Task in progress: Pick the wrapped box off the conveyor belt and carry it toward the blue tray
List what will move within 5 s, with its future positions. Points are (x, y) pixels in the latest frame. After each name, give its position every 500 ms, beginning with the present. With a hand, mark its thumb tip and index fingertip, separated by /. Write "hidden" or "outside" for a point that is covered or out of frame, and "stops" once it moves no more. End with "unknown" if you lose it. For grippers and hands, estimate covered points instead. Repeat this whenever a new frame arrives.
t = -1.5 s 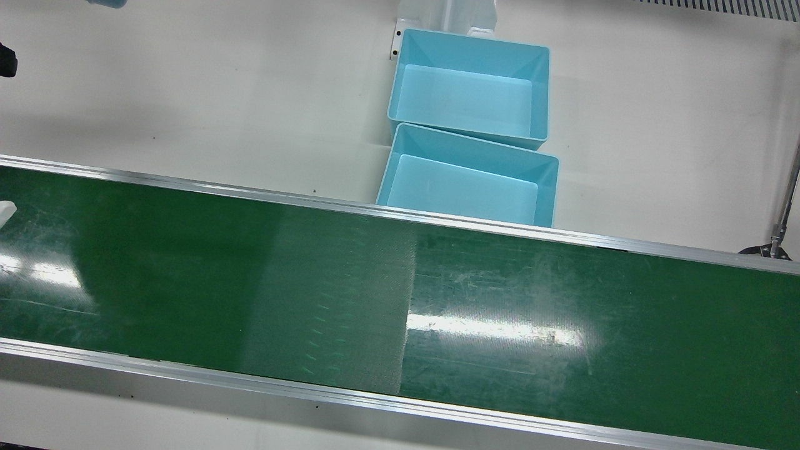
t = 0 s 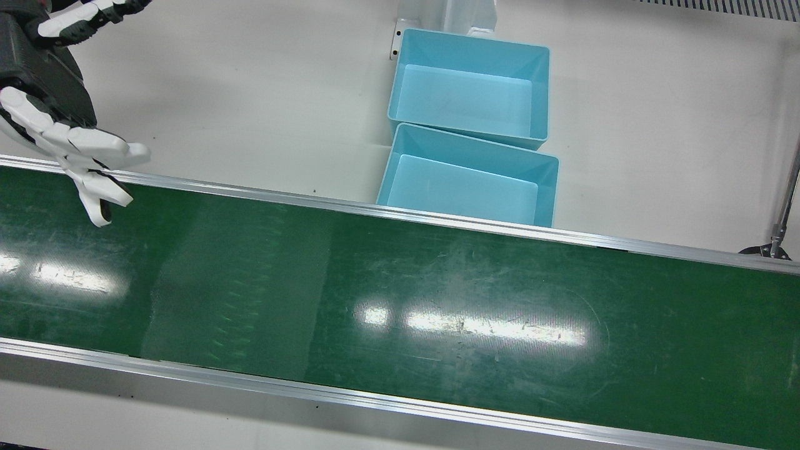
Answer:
white plastic-wrapped box: hidden hidden (785, 349) (775, 344) (762, 337) (746, 331) (729, 324) (702, 320) (673, 315) (642, 310) (608, 305)
white and black five-fingered robot hand: (150, 0)/(149, 154) (258, 68)/(259, 220) (366, 136)/(369, 287) (391, 166)/(390, 323) (390, 183)/(384, 350) (388, 191)/(380, 358) (384, 197)/(377, 360) (380, 196)/(372, 360) (375, 195)/(367, 360) (371, 193)/(363, 362) (371, 190)/(364, 364)

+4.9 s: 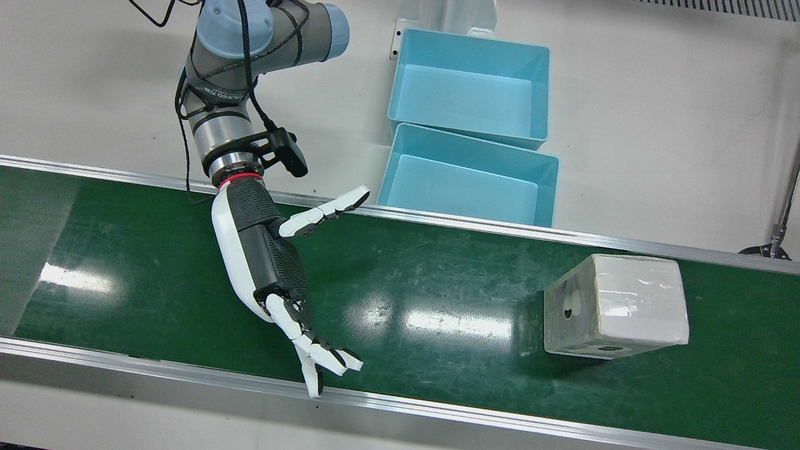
white plastic-wrapped box: (616, 306) (583, 302) (550, 297) (516, 292) (481, 287) (450, 277) (420, 268) (393, 257) (395, 233) (432, 162) (473, 85)
white and black five-fingered robot hand: (368, 190)/(361, 364) (382, 191)/(371, 364) (396, 191)/(381, 364) (408, 191)/(389, 362) (418, 191)/(396, 358) (411, 198)/(397, 338) (402, 206)/(397, 317) (393, 211)/(396, 295) (384, 198)/(381, 264) (416, 129)/(417, 189) (452, 53)/(460, 112)

